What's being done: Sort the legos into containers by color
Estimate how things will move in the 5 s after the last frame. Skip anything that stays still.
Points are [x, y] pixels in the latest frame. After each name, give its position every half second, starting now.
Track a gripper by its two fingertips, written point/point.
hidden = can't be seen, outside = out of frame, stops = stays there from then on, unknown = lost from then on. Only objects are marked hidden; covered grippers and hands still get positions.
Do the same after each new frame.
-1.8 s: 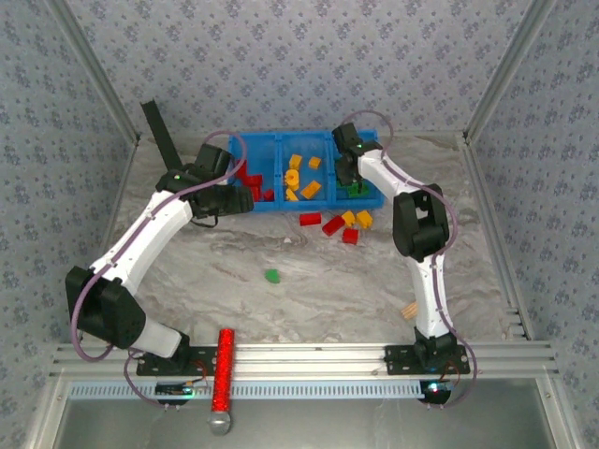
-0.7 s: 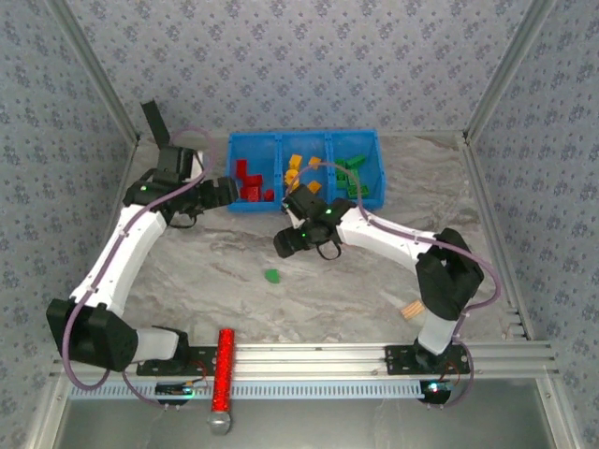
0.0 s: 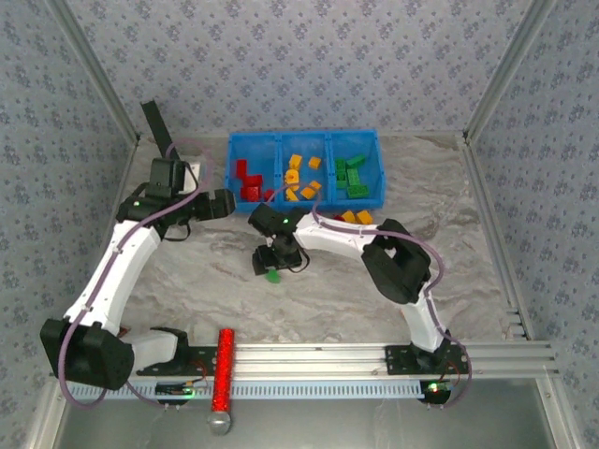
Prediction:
green lego: [272, 276] [279, 278] hidden hidden hidden hidden hidden hidden hidden [366, 195] [366, 195]
robot's left gripper: [197, 208]/[229, 202] [196, 209]/[229, 203] [200, 211]/[232, 206] [227, 230]/[260, 233] [287, 233]/[318, 243] [331, 242]/[358, 251] [336, 235]/[363, 242] [341, 236]/[362, 242] [344, 238]/[356, 241] [320, 215]/[334, 218] [240, 177]/[255, 176]
robot's right gripper: [263, 270]/[284, 266] [272, 275]/[282, 272] [325, 215]/[334, 214] [342, 171]/[351, 169] [342, 175]/[357, 172] [357, 156]/[371, 155] [374, 171]/[389, 171] [387, 178]/[402, 181] [391, 178]/[406, 181] [378, 209]/[396, 212] [361, 226]/[383, 227]

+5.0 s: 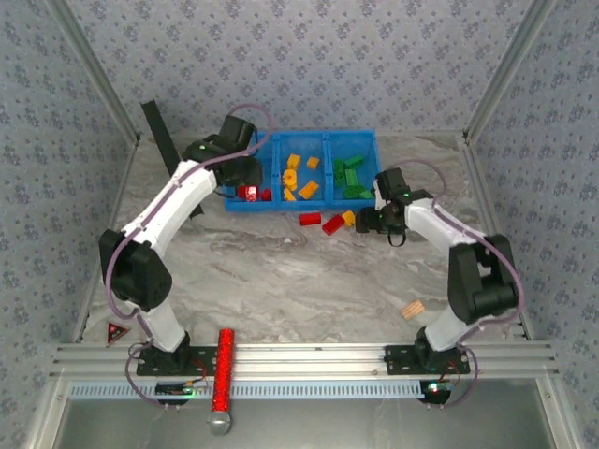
square yellow lego: hidden [363, 221] hidden hidden hidden hidden hidden hidden hidden hidden [310, 172]
robot's left gripper: [241, 177]/[255, 176] [235, 176]/[248, 174] [241, 174]/[255, 172] [238, 176]/[260, 172] [229, 157]/[254, 153] [212, 184]/[239, 177] [240, 217]/[268, 215] [281, 232]/[306, 232] [287, 211]/[312, 210] [290, 204]/[315, 203] [293, 200]/[317, 199]
robot's right gripper: [362, 226]/[383, 227] [353, 217]/[375, 214] [358, 219]/[371, 217] [362, 220]/[371, 218] [316, 156]/[326, 153] [295, 172]/[304, 168] [293, 178]/[308, 170] [332, 181]/[348, 176] [351, 223]/[370, 220] [345, 219]/[366, 215] [341, 216]/[362, 214]

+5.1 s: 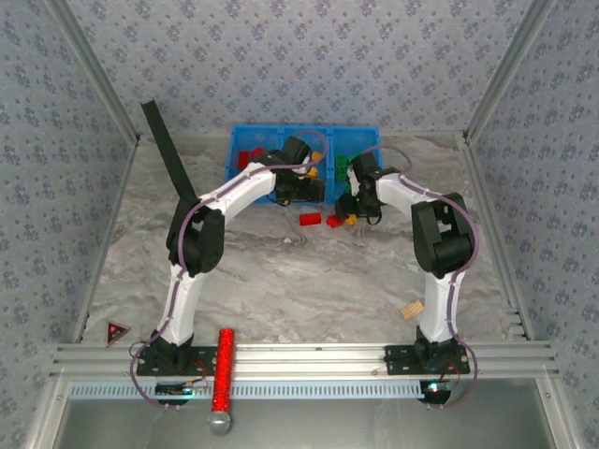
small yellow lego: [350, 219] [354, 205] [356, 196] hidden hidden hidden hidden hidden [298, 186] hidden [298, 186]
long red lego: [310, 219] [310, 219] [310, 219] [310, 219] [310, 219] [310, 219] hidden hidden hidden [326, 229] [326, 229]
long red lego: [337, 220] [330, 224] [327, 226] [327, 226] [327, 226] [328, 226] [331, 226] [335, 227] [336, 237] [334, 255] [334, 255]
robot's left gripper: [293, 199]/[318, 199] [292, 193]/[317, 192] [269, 203]/[295, 205] [260, 218]/[286, 221] [272, 227]/[298, 232] [286, 216]/[310, 225] [300, 214]/[322, 226] [314, 220]/[331, 230] [319, 238]/[334, 248] [308, 232]/[327, 242] [270, 215]/[292, 220]
robot's right gripper: [342, 215]/[361, 214] [352, 220]/[361, 219] [335, 158]/[345, 156] [306, 164]/[315, 161] [300, 176]/[311, 172] [300, 177]/[311, 172] [311, 161]/[323, 157] [323, 169]/[335, 165] [341, 174]/[354, 170] [343, 187]/[360, 184] [317, 213]/[339, 212]

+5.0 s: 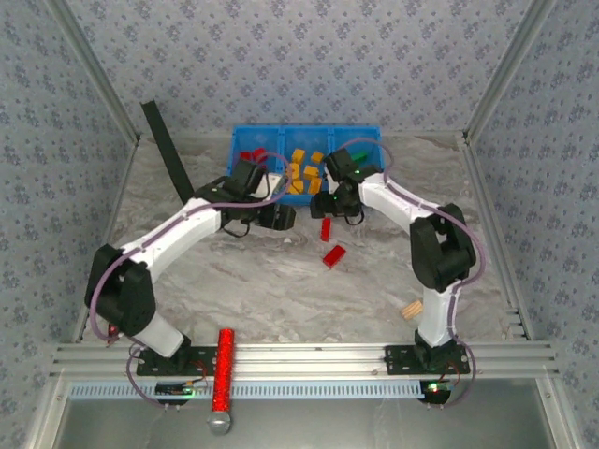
long red lego: [326, 229] [324, 229] hidden hidden hidden hidden [252, 184] stops
long red lego: [334, 255] [334, 255] [334, 255] [334, 255] [334, 255] [334, 255] [334, 255] [334, 255] [334, 255] hidden [318, 249]
robot's left gripper: [269, 215]/[292, 220] [246, 212]/[269, 212] [230, 209]/[254, 208] [214, 212]/[240, 211] [215, 218]/[241, 216] [212, 220]/[238, 219] [211, 224]/[239, 223] [254, 220]/[283, 229] [315, 237]/[338, 255] [322, 252]/[340, 267] [321, 252]/[331, 259]
robot's right gripper: [317, 214]/[338, 213] [315, 228]/[326, 227] [311, 219]/[317, 218] [266, 152]/[272, 149] [251, 174]/[255, 169] [245, 183]/[249, 176] [245, 186]/[255, 169] [263, 156]/[281, 135] [370, 175]/[404, 167] [400, 213]/[433, 220] [415, 211]/[444, 222]

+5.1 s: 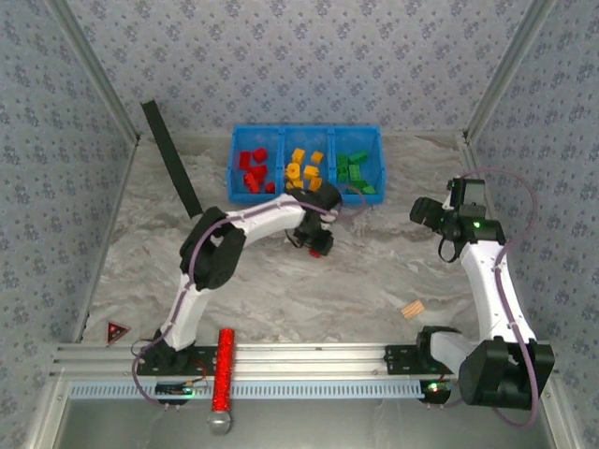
long red lego: [318, 249] [262, 216] [241, 268] [237, 297] [237, 297] [237, 297] [236, 301] [241, 303] [249, 263] [250, 193] [262, 164]
robot's left gripper: [312, 246]/[323, 251] [262, 153]/[274, 152] [254, 160]/[267, 159] [217, 236]/[243, 227] [225, 304]/[244, 285] [231, 298]/[245, 280] [230, 307]/[243, 289] [232, 305]/[237, 299] [253, 227]/[258, 222] [249, 156]/[255, 152] [252, 153]/[262, 147]
robot's right gripper: [419, 210]/[448, 222] [424, 206]/[450, 220] [417, 205]/[443, 217] [386, 208]/[413, 215] [341, 203]/[367, 200] [332, 204]/[358, 199] [333, 207]/[359, 201] [336, 208]/[362, 202] [351, 221]/[377, 217] [360, 228]/[388, 226] [362, 224]/[390, 222]

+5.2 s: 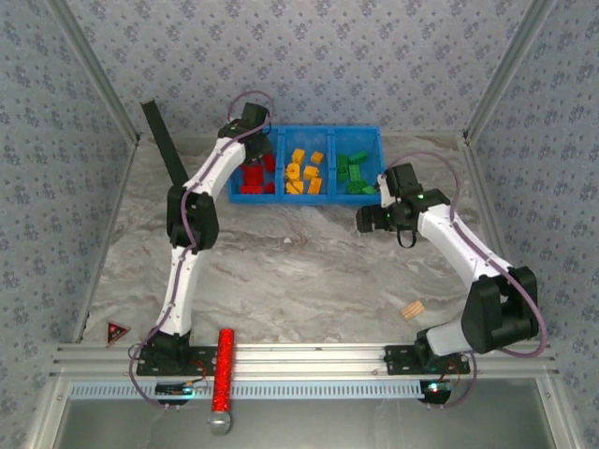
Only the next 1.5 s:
robot's left gripper: [250, 156]/[262, 149] [208, 152]/[236, 147] [150, 238]/[184, 228] [166, 219]/[198, 214]
robot's right gripper: [363, 223]/[392, 221] [381, 215]/[416, 214] [404, 227]/[438, 231] [398, 214]/[430, 215]

